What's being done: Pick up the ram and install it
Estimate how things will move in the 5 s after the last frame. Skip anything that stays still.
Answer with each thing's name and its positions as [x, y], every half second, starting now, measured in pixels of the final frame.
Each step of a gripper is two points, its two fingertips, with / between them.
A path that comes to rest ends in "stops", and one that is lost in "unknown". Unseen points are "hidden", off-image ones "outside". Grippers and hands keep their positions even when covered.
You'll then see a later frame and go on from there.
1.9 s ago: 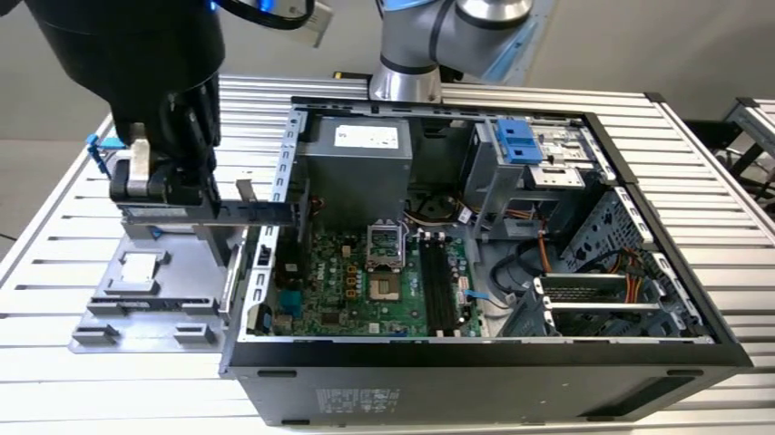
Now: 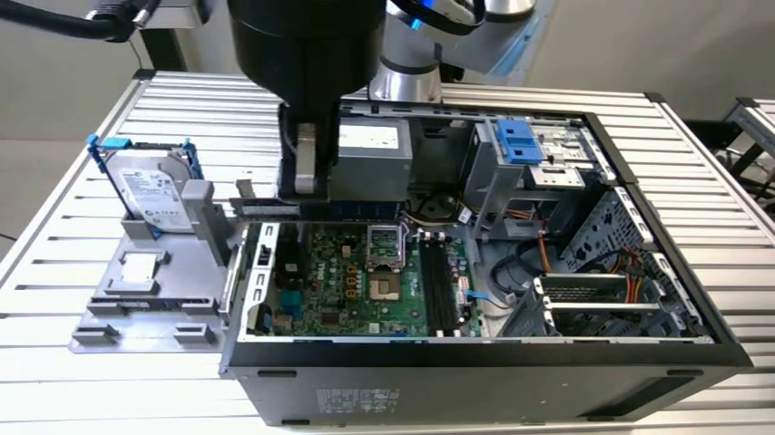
RAM stick: [315, 210] [340, 209] [365, 207] [390, 206] [415, 205] [436, 203] [454, 201] [472, 199] [483, 197] [492, 195] [501, 193]
gripper: [312, 208]/[312, 208] [341, 207]/[341, 207] [367, 206]/[367, 206] [392, 205]/[392, 205] [413, 204]/[413, 204] [433, 202]/[433, 202] [452, 200]/[452, 200] [468, 197]/[468, 197] [484, 195]/[484, 195] [497, 193]/[497, 193] [508, 191]/[508, 191]

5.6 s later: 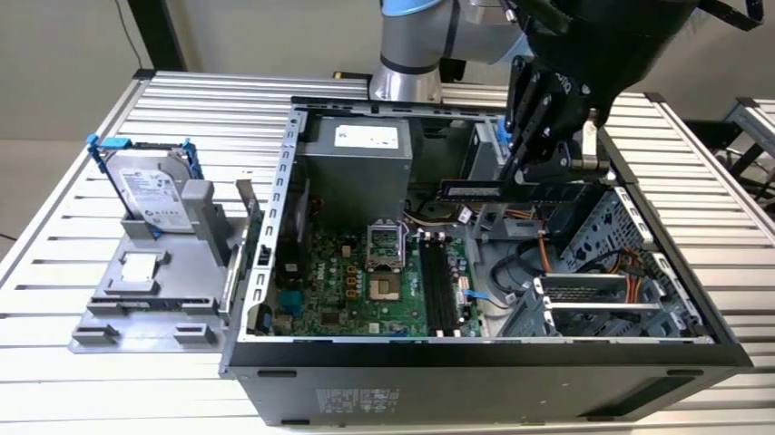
RAM stick: [511, 191] [505, 181] [500, 170] [494, 160] [490, 150] [485, 139] stops
gripper: [509, 190]/[509, 190] [505, 180]/[505, 180] [498, 170]/[498, 170] [489, 160]/[489, 160] [483, 146]/[483, 146] [480, 137]/[480, 137] stops

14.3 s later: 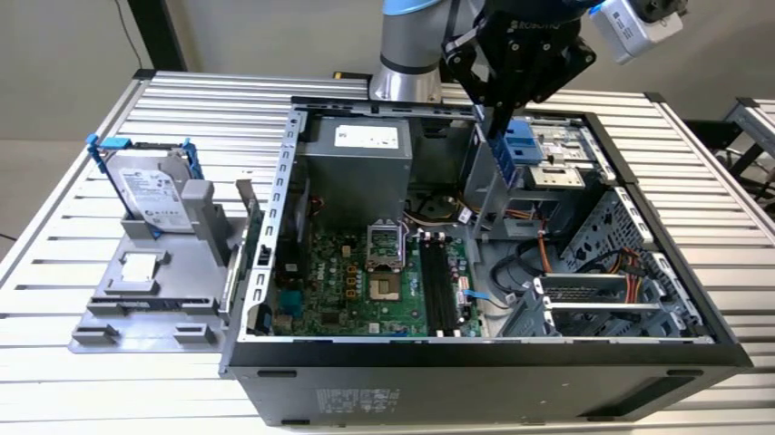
RAM stick: [496, 140] [496, 142] [496, 145] [496, 147] [496, 149] [496, 149] [496, 150] [495, 152] [493, 158] [491, 164] [490, 170]
gripper: [492, 133]/[492, 133] [492, 133]/[492, 133] [493, 136]/[493, 136] [493, 141]/[493, 141] [493, 143]/[493, 143] [493, 143]/[493, 143] [493, 143]/[493, 143] [493, 146]/[493, 146] [491, 151]/[491, 151] [489, 158]/[489, 158] [488, 164]/[488, 164]

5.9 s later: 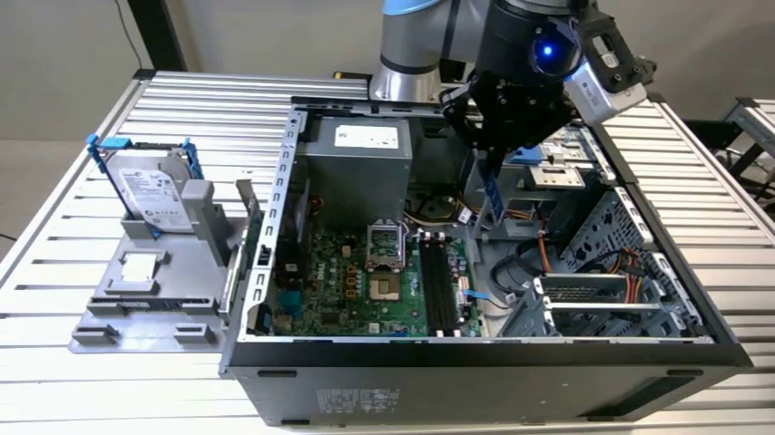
RAM stick: [488, 180] [487, 185] [486, 190] [486, 197] [484, 203] [481, 208] [479, 214] [477, 219] [476, 222] [475, 226] [473, 230]
gripper: [487, 173]/[487, 173] [486, 179]/[486, 179] [485, 186]/[485, 186] [485, 193]/[485, 193] [483, 200]/[483, 200] [481, 205]/[481, 205] [479, 211]/[479, 211] [478, 215]/[478, 215] [477, 218]/[477, 218] [474, 221]/[474, 221] [472, 226]/[472, 226]

